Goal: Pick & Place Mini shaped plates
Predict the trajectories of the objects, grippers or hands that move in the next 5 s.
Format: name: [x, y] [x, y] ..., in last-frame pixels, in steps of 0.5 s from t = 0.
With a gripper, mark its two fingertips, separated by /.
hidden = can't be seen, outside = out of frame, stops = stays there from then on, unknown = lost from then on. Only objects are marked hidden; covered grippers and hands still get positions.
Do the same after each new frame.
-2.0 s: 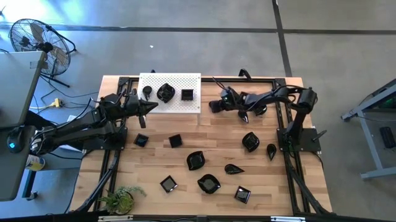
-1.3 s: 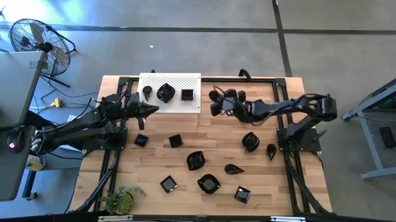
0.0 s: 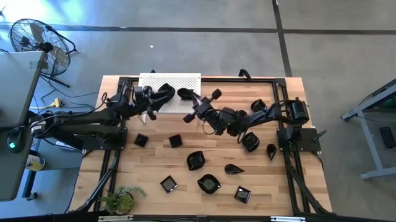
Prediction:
black teardrop plate: [186, 94] [184, 93] [183, 92] [181, 91] [179, 91] [166, 84] [155, 81] [152, 84] [149, 88] stops
robot's left gripper: [168, 92]/[169, 96] [175, 90]/[177, 95] [176, 89]/[178, 93] [177, 89]/[178, 92] [177, 90]/[177, 90] [167, 80]/[167, 80] [147, 77]/[147, 77] [144, 81]/[144, 81] [145, 86]/[145, 86] [143, 87]/[143, 87] [145, 82]/[145, 82]
robot's right gripper: [190, 90]/[190, 90] [186, 89]/[186, 89] [186, 89]/[186, 89] [186, 88]/[186, 88] [186, 89]/[186, 89] [189, 92]/[194, 88] [185, 102]/[186, 102] [184, 110]/[184, 110] [183, 113]/[183, 113] [182, 115]/[182, 115] [180, 118]/[180, 118]

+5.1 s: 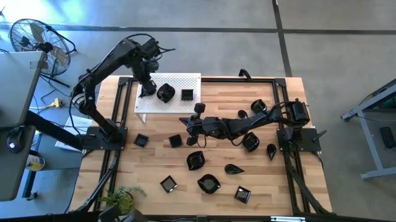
robot's left gripper: [145, 82]/[145, 82] [146, 82]/[146, 82] [151, 85]/[151, 85] [150, 86]/[150, 86] [150, 83]/[150, 87] [151, 84]/[151, 86] [153, 83]/[153, 83] [151, 91]/[151, 91] [147, 89]/[147, 89] [143, 79]/[143, 79] [143, 81]/[143, 81]

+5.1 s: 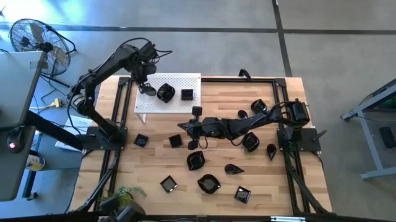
robot's left gripper: [141, 82]/[141, 82] [137, 89]/[137, 89] [139, 89]/[139, 89] [139, 86]/[139, 86] [139, 92]/[139, 92] [139, 95]/[139, 95] [144, 98]/[144, 98] [150, 89]/[150, 89] [153, 85]/[153, 85] stops

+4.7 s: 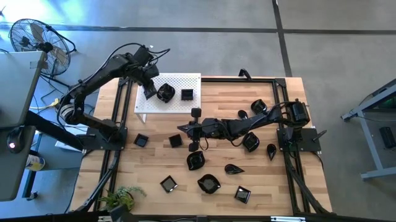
black leaf-shaped dish: [251, 142] [251, 142] [251, 142] [251, 142] [251, 142] [251, 142] [251, 142] [251, 142] [248, 142] [243, 142] [243, 142]
robot's left gripper: [154, 86]/[154, 86] [154, 86]/[154, 86] [159, 82]/[159, 82] [157, 86]/[157, 86] [152, 91]/[152, 91] [155, 95]/[155, 95] [157, 100]/[157, 100] stops
robot's right gripper: [178, 127]/[178, 127] [178, 127]/[178, 127] [178, 127]/[178, 127] [184, 121]/[184, 121] [193, 122]/[193, 122] [214, 112]/[214, 112] [239, 113]/[239, 113] [256, 137]/[262, 136] [253, 142]/[256, 142] [245, 136]/[245, 136] [246, 140]/[249, 140]

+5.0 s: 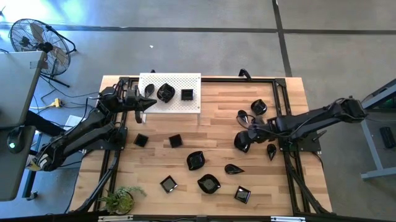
black leaf-shaped dish: [243, 142] [244, 142] [243, 143] [240, 144] [237, 144] [233, 145] [231, 145] [231, 144] [228, 141] [225, 137] [217, 120]
robot's right gripper: [246, 140]/[249, 140] [245, 141]/[248, 141] [247, 141]/[250, 140] [247, 141]/[249, 140] [244, 141]/[245, 141] [235, 134]/[235, 134] [237, 139]/[240, 138] [232, 144]/[234, 142] [229, 143]/[229, 143] [229, 134]/[229, 134] [224, 121]/[224, 121]

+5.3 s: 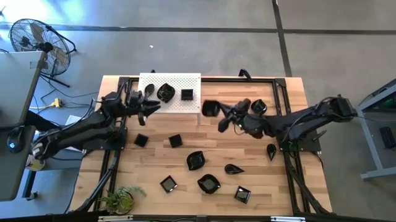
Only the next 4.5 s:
black leaf-shaped dish: [211, 109] [188, 98] [174, 94] [172, 95] [170, 96] [163, 94] [163, 87] [163, 85] [164, 88] [165, 91]
robot's left gripper: [160, 103]/[161, 106] [159, 99]/[161, 104] [162, 98]/[164, 102] [166, 98]/[167, 102] [167, 97]/[168, 98] [158, 89]/[158, 90] [154, 87]/[154, 87] [159, 86]/[159, 86] [159, 91]/[159, 91] [160, 93]/[160, 93]
robot's right gripper: [219, 104]/[219, 104] [196, 91]/[196, 91] [183, 90]/[183, 90] [181, 92]/[181, 92] [181, 92]/[181, 92] [183, 93]/[187, 88] [178, 103]/[179, 102] [177, 111]/[177, 111] stops

